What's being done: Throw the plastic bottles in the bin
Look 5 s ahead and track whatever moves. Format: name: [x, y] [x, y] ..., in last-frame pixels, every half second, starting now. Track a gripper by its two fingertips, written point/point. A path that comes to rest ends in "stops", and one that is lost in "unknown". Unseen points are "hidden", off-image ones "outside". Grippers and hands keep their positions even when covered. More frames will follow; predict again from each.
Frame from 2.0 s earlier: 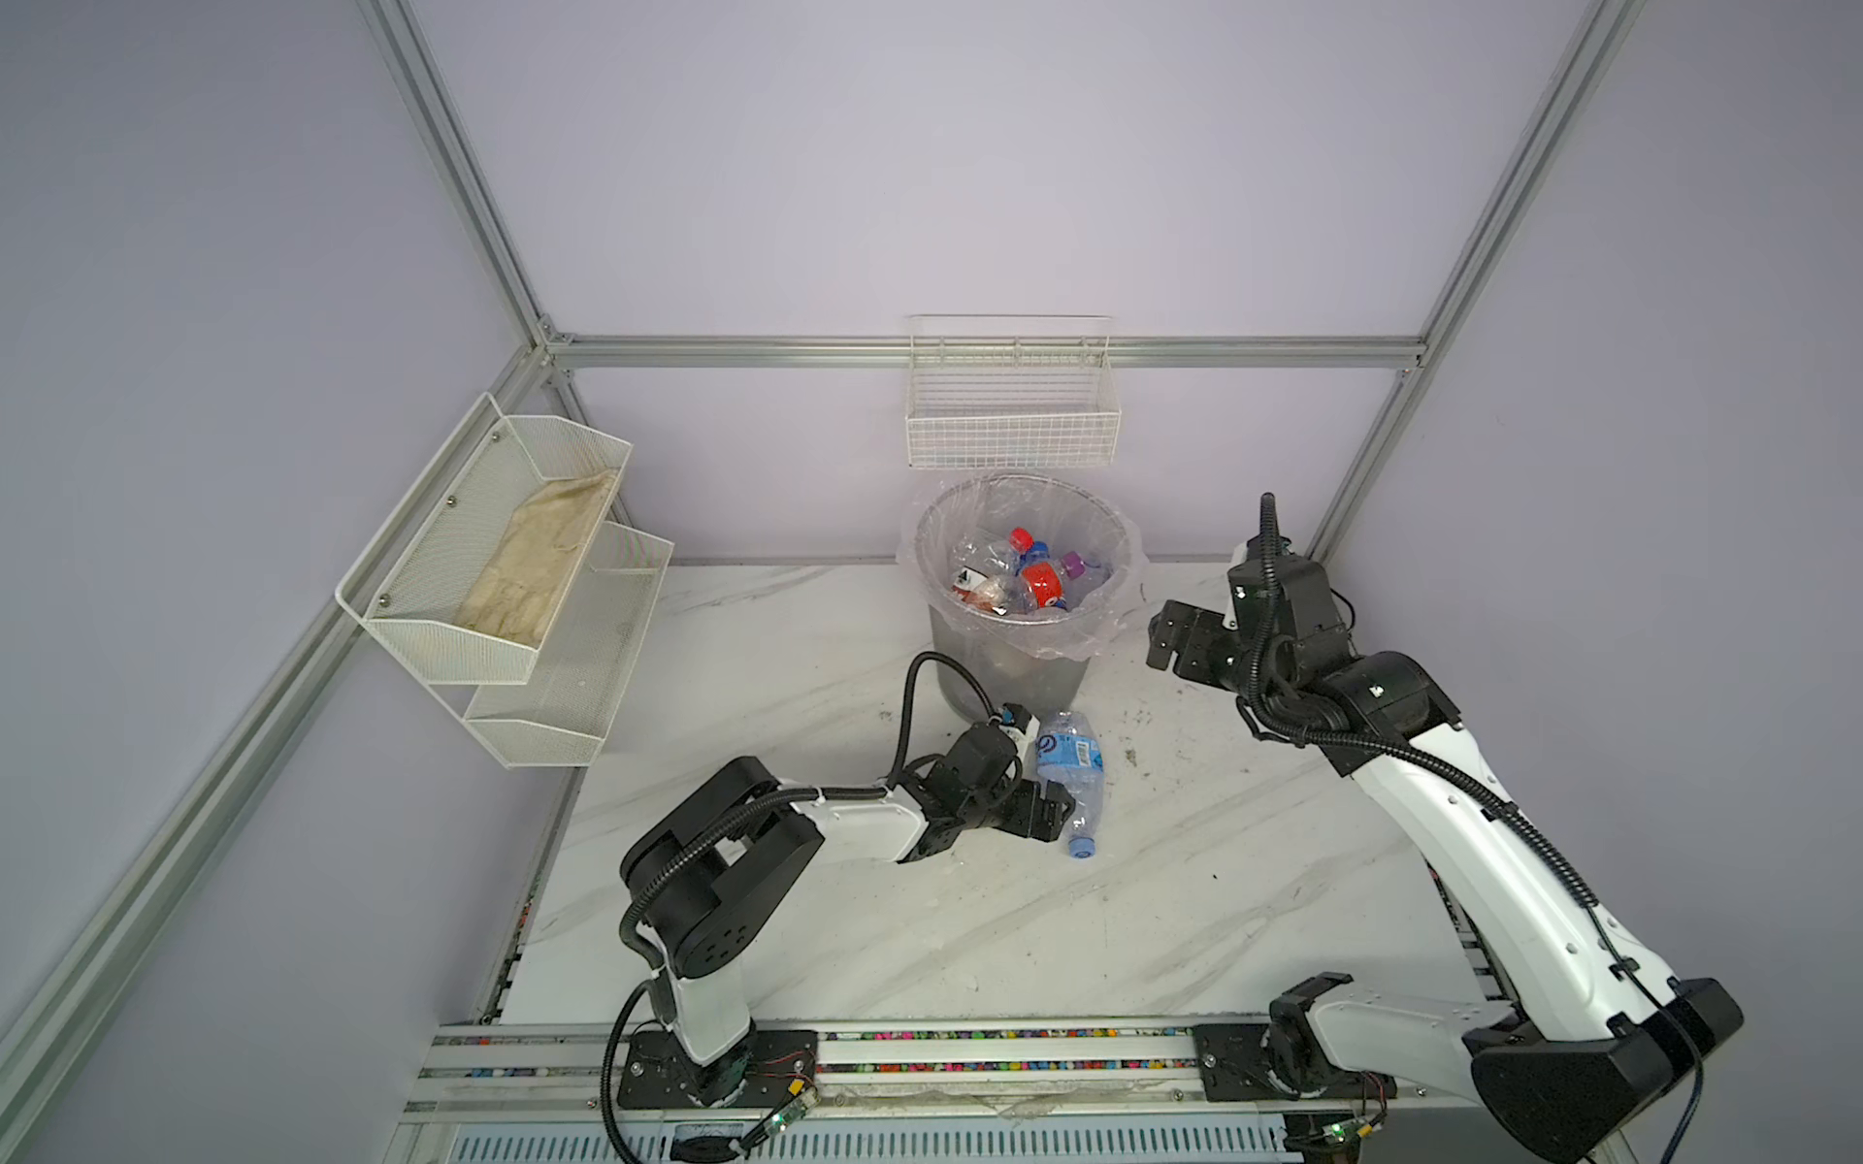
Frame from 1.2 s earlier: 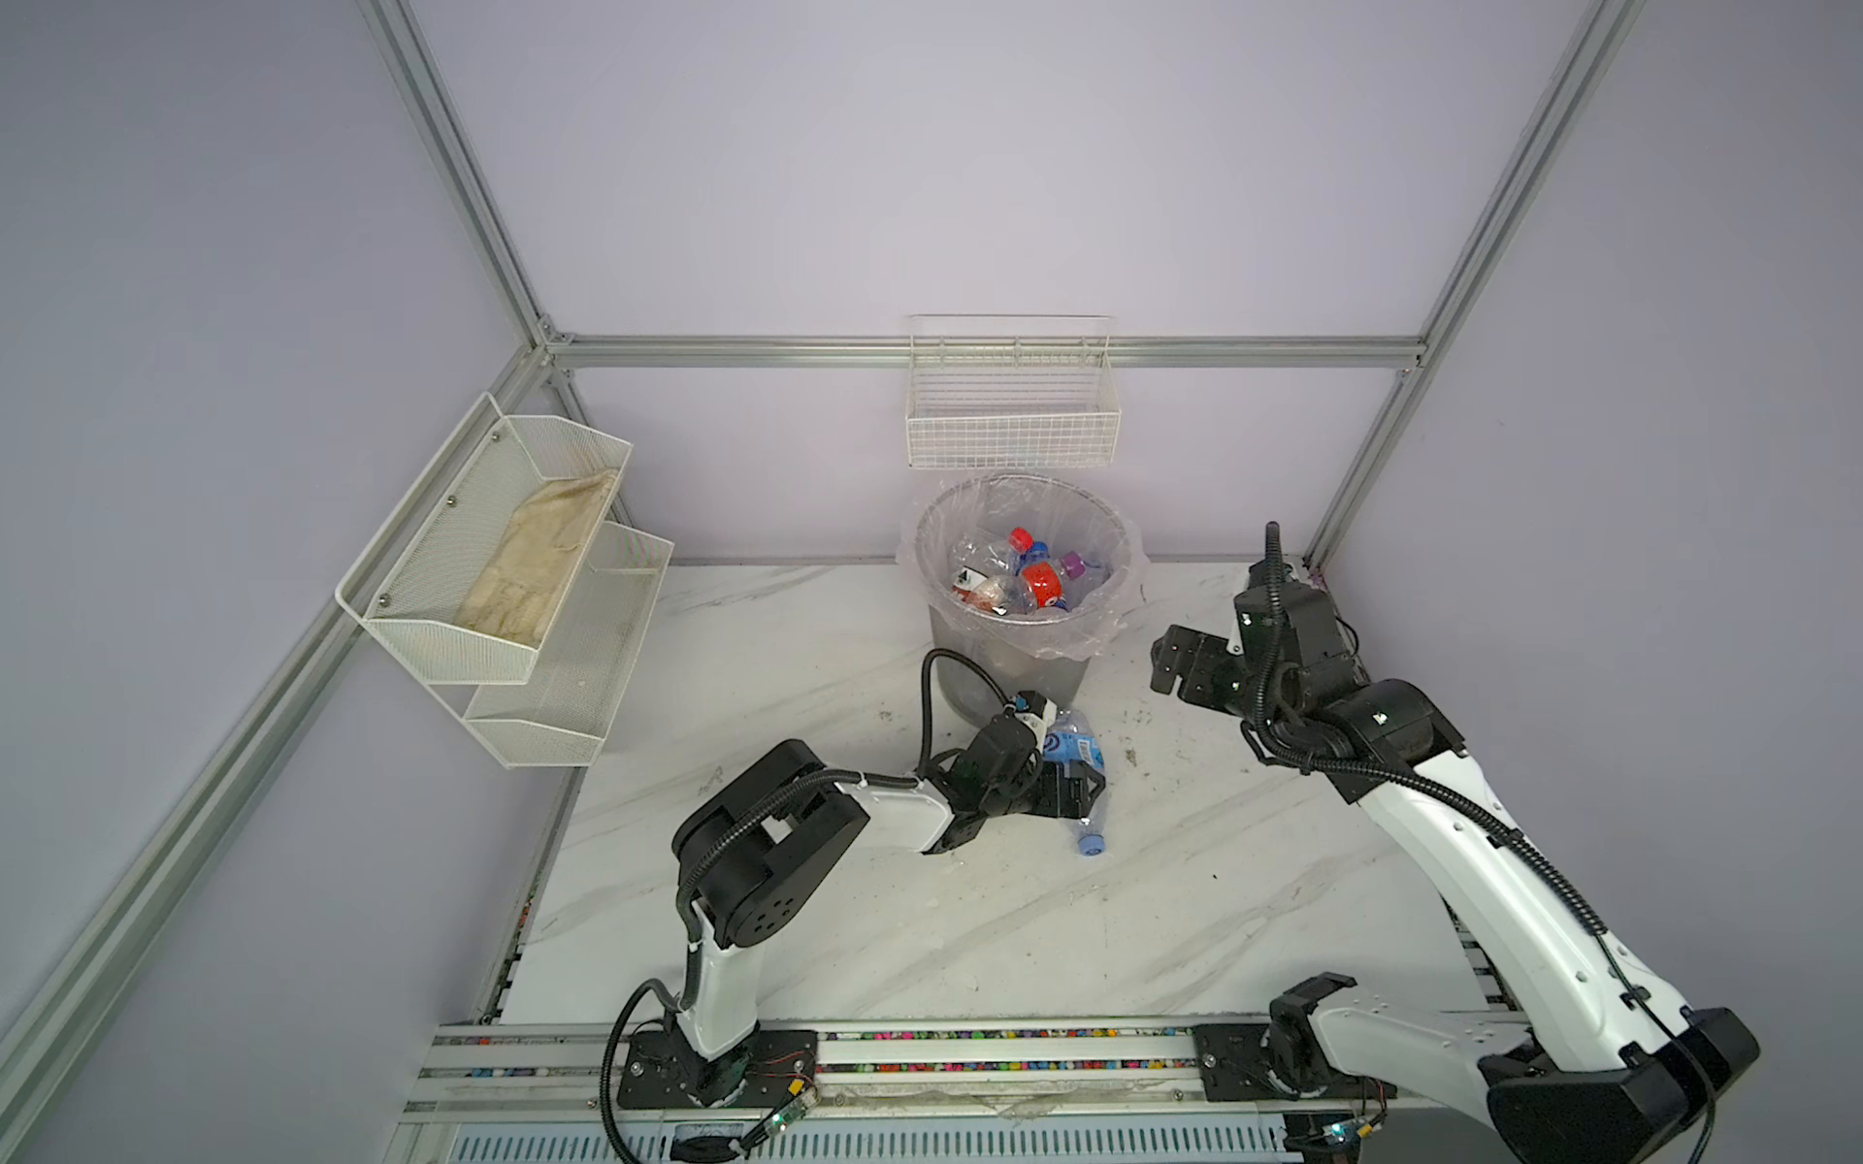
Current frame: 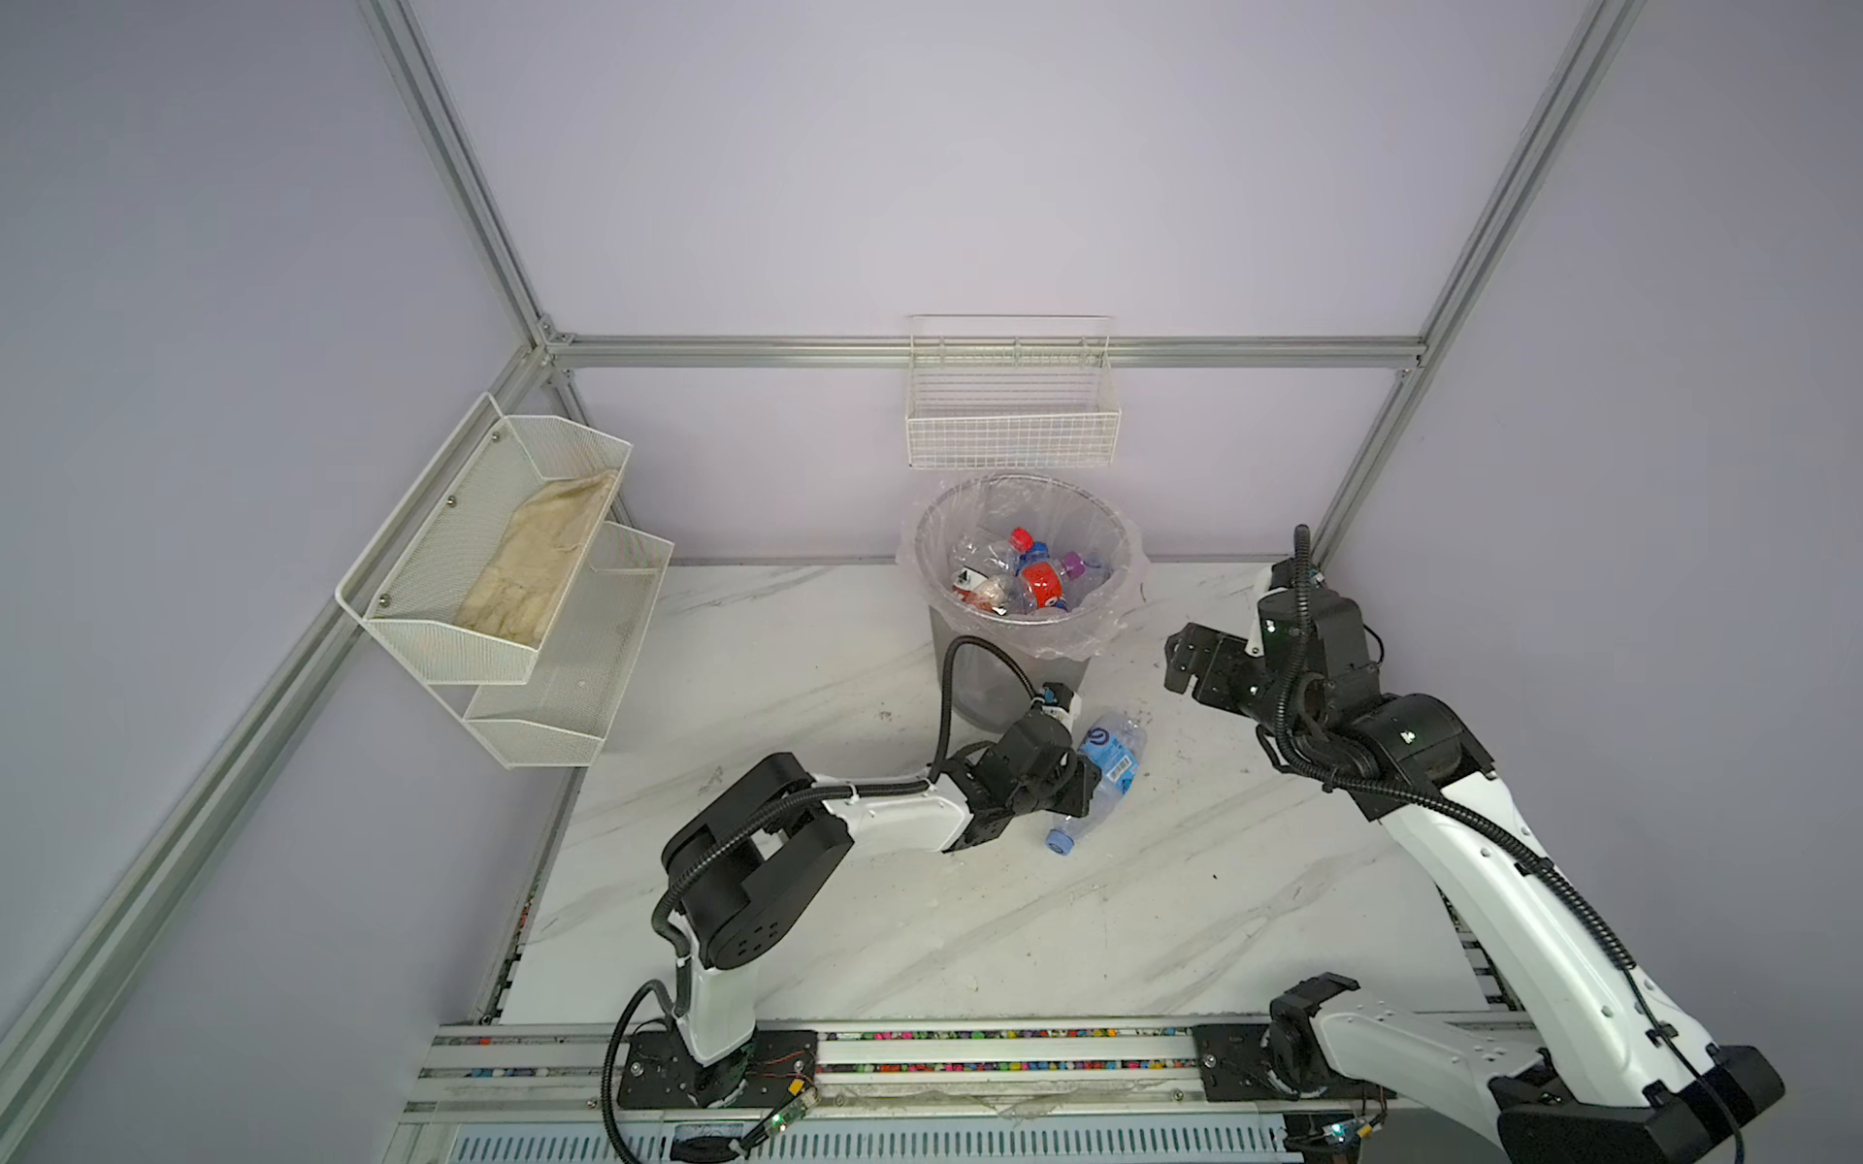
clear plastic bottle with blue label: [1100, 774] [1092, 768] [1071, 742] [1031, 707] [1009, 648] [1006, 586] [1017, 531] [1045, 486] [1051, 466] [1035, 535] [1031, 535]
robot's left gripper: [1082, 771]/[1100, 774] [1074, 764]/[1089, 770] [1055, 738]/[1070, 747] [1004, 711]/[1020, 722] [980, 656]/[997, 668] [970, 590]/[990, 603] [981, 543]/[1002, 558] [1012, 507]/[1032, 522] [1003, 453]/[1021, 465] [962, 451]/[1043, 506] [885, 472]/[980, 525]
robot's right gripper: [1171, 642]/[1249, 666] [1187, 624]/[1267, 651] [1213, 605]/[1295, 636] [1223, 603]/[1304, 637] [1220, 608]/[1301, 641] [1214, 614]/[1294, 646] [1213, 614]/[1294, 646] stops

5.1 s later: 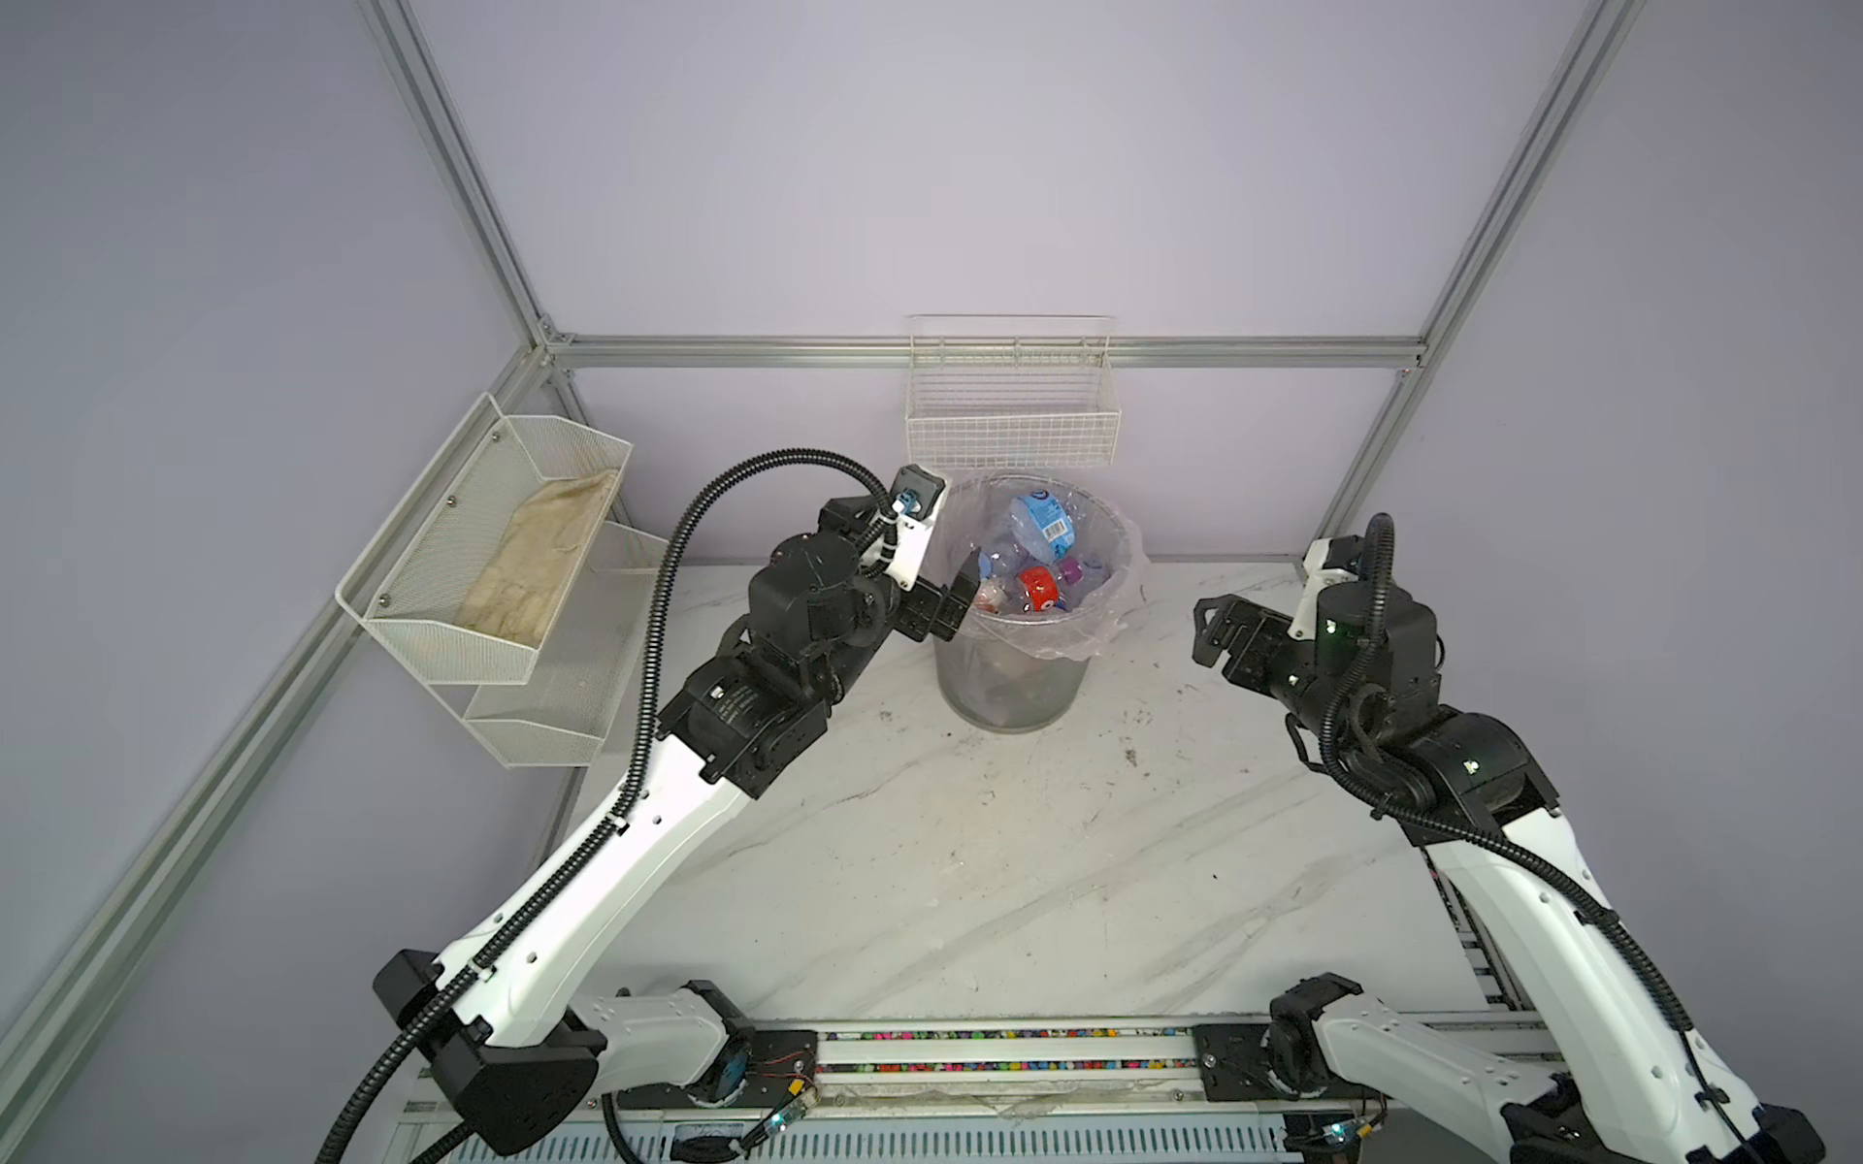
robot's left gripper: [884, 498]/[975, 548] [832, 534]/[927, 572] [795, 577]/[892, 608] [753, 633]/[851, 650] [726, 687]/[821, 690] [711, 729]/[802, 726] [708, 753]/[795, 748] [703, 779]/[787, 771] stops
robot's right gripper: [1200, 605]/[1279, 634] [1184, 599]/[1263, 619] [1197, 589]/[1277, 607] [1247, 612]/[1326, 635] [1242, 665]/[1322, 690] [1253, 698]/[1333, 728] [1239, 713]/[1319, 738] [1230, 723]/[1310, 744] [1216, 734]/[1295, 754] [1207, 729]/[1285, 747] [1210, 716]/[1290, 735]

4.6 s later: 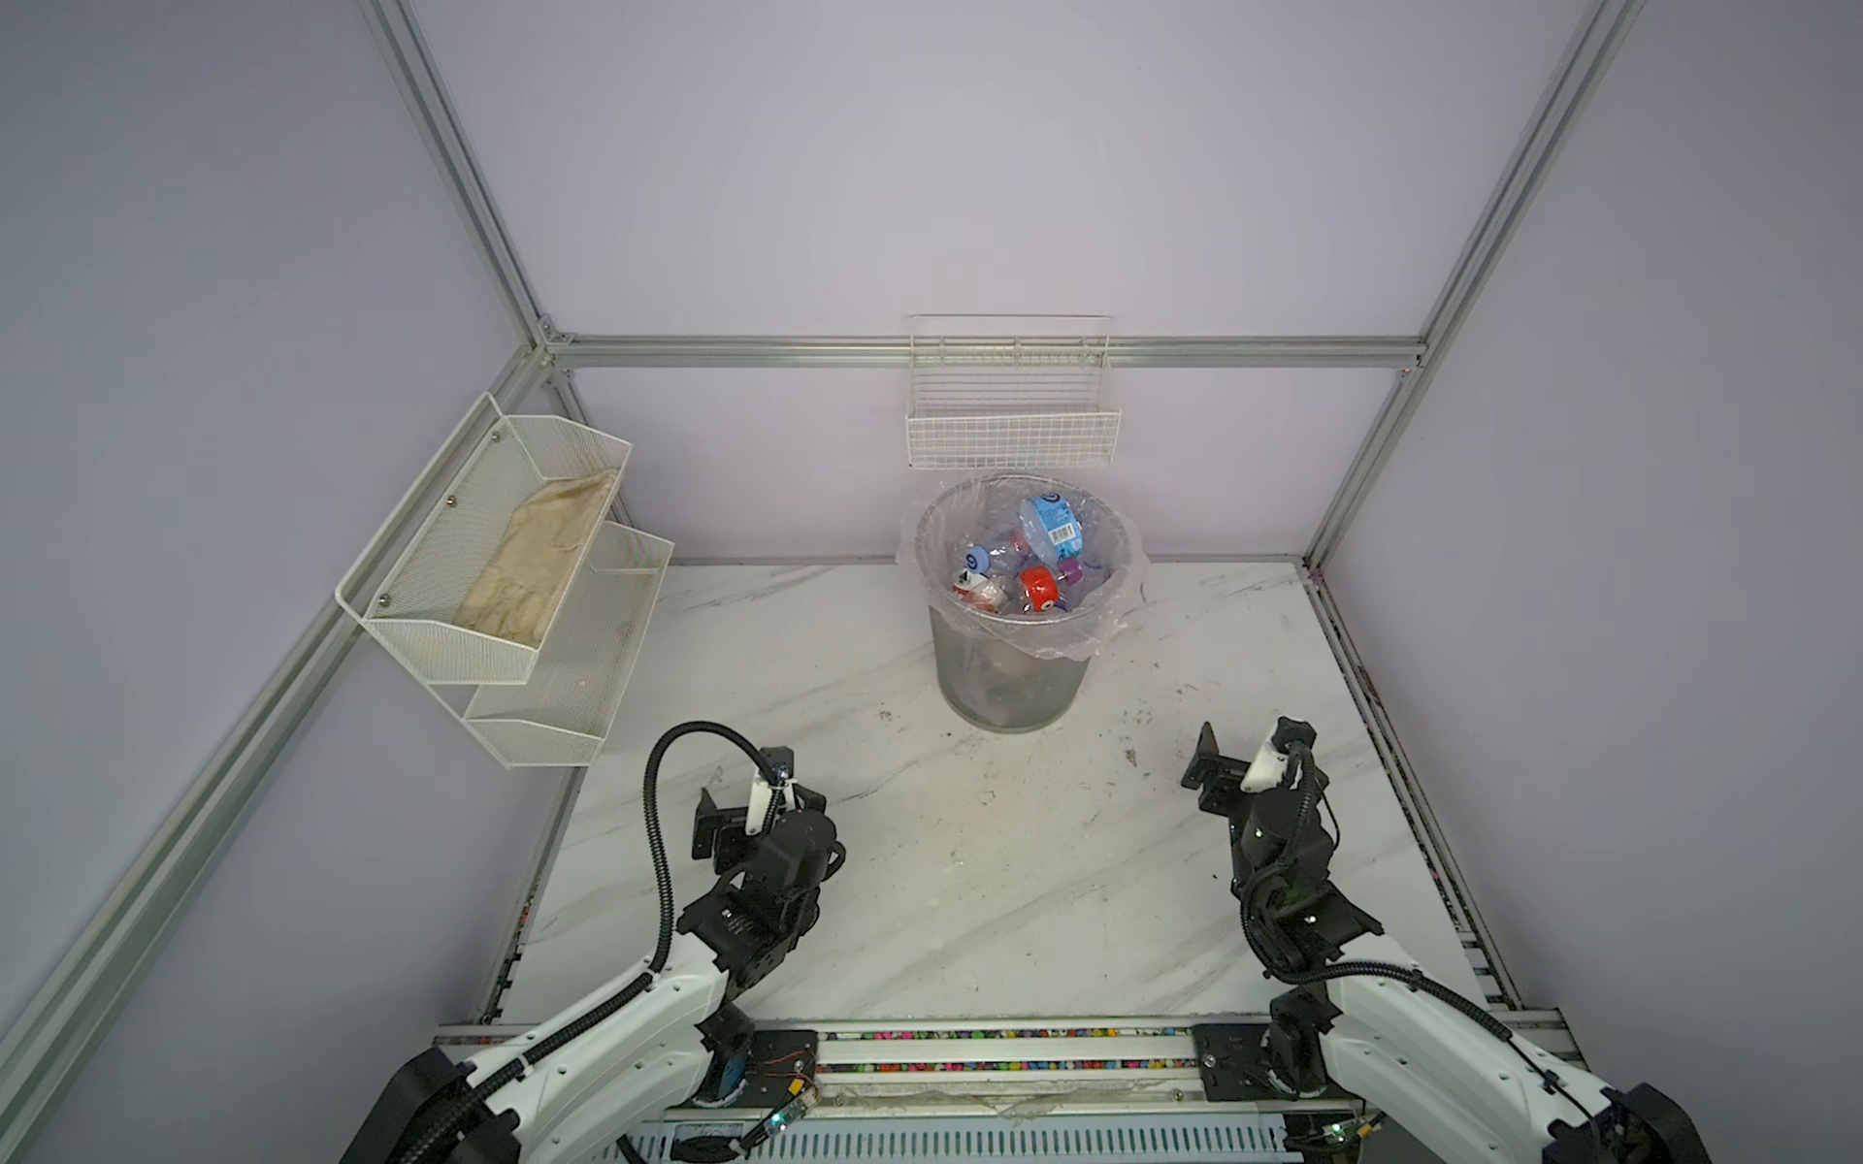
robot's left gripper: [707, 790]/[787, 784] [701, 789]/[781, 779] [697, 778]/[776, 766] [693, 767]/[771, 752] [687, 760]/[765, 741] [685, 755]/[764, 735] [686, 746]/[765, 724] [691, 738]/[769, 717] stops
robot's right gripper: [1208, 726]/[1287, 744] [1209, 715]/[1288, 734] [1213, 710]/[1293, 730] [1209, 710]/[1289, 729] [1210, 711]/[1290, 730] [1210, 705]/[1289, 725] [1200, 708]/[1278, 725] [1201, 715]/[1278, 732] [1209, 715]/[1285, 734] [1199, 715]/[1273, 730] [1164, 722]/[1236, 721]

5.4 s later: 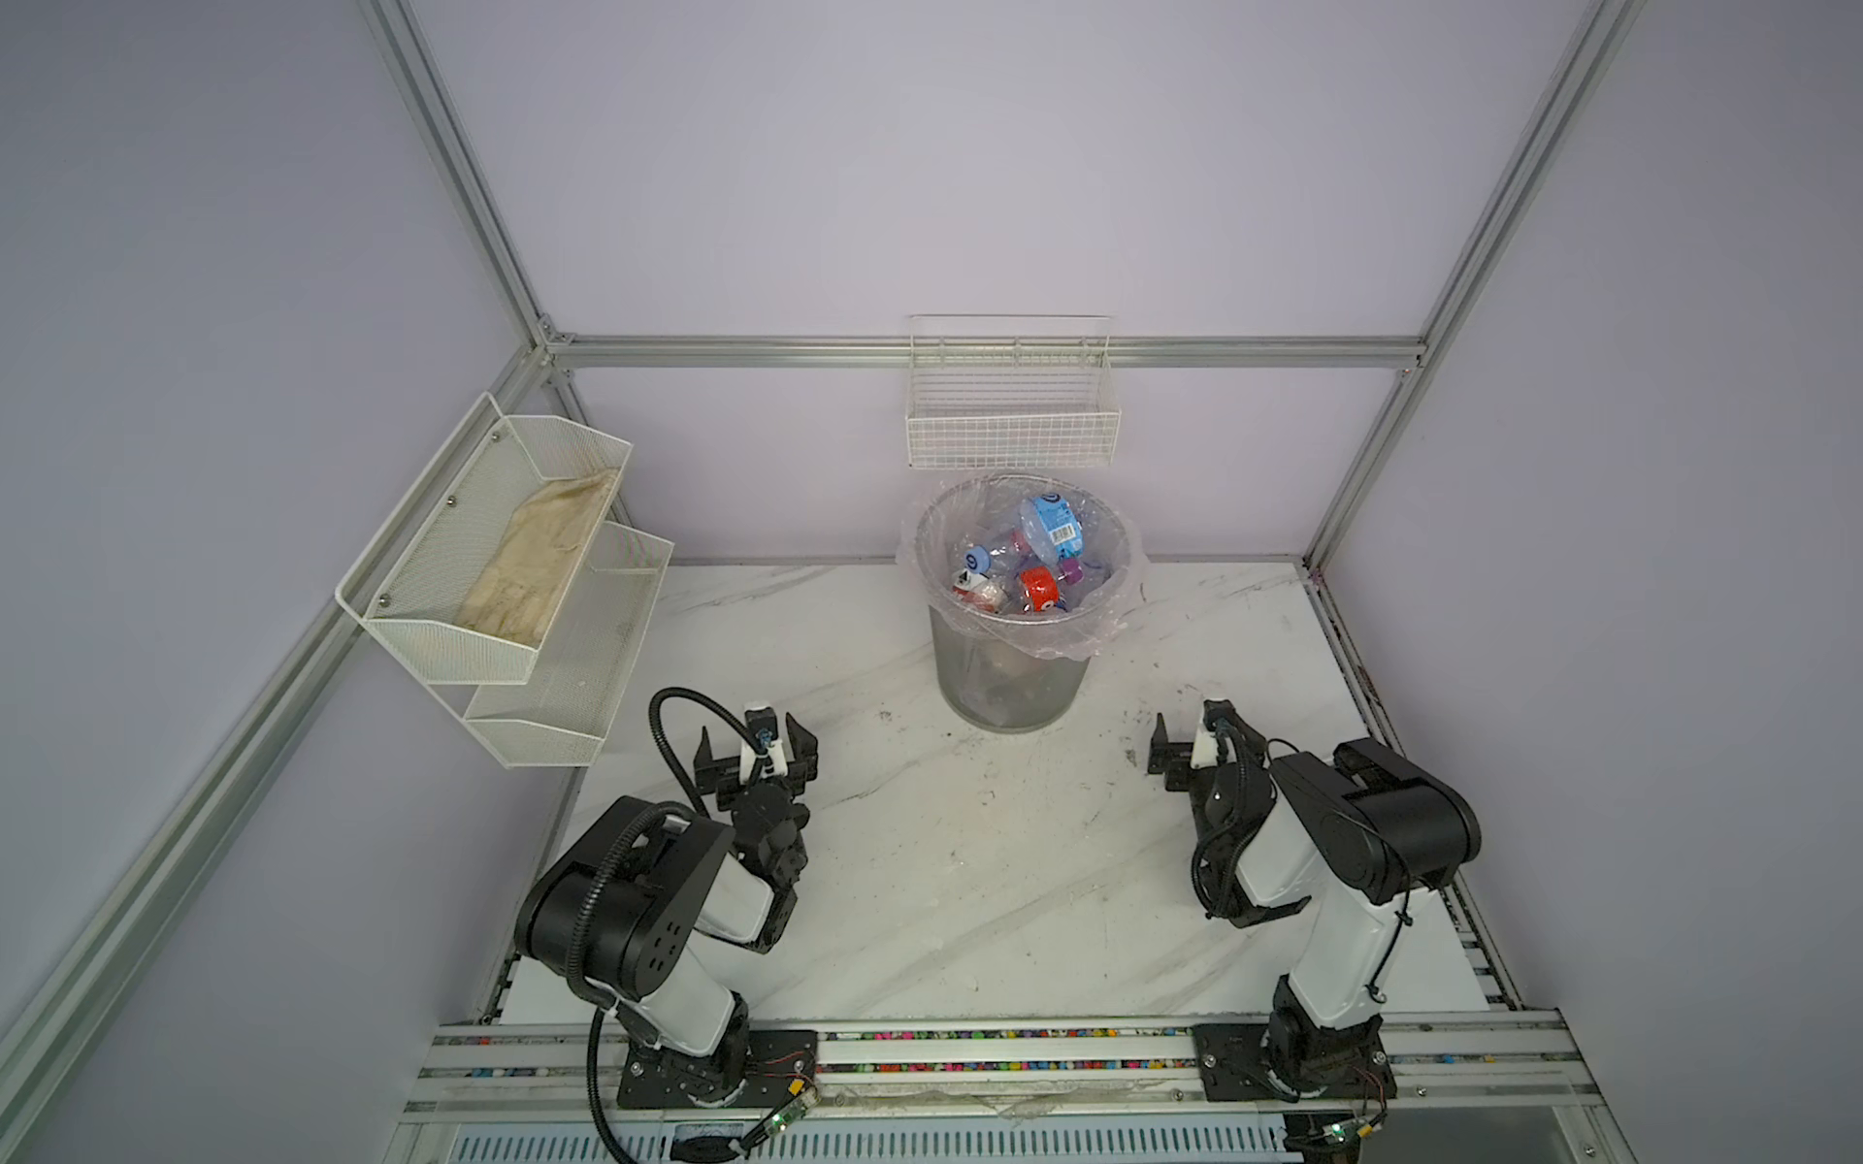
robot's right gripper: [1160, 717]/[1231, 715] [1181, 656]/[1252, 663] [1196, 666]/[1266, 680] stops

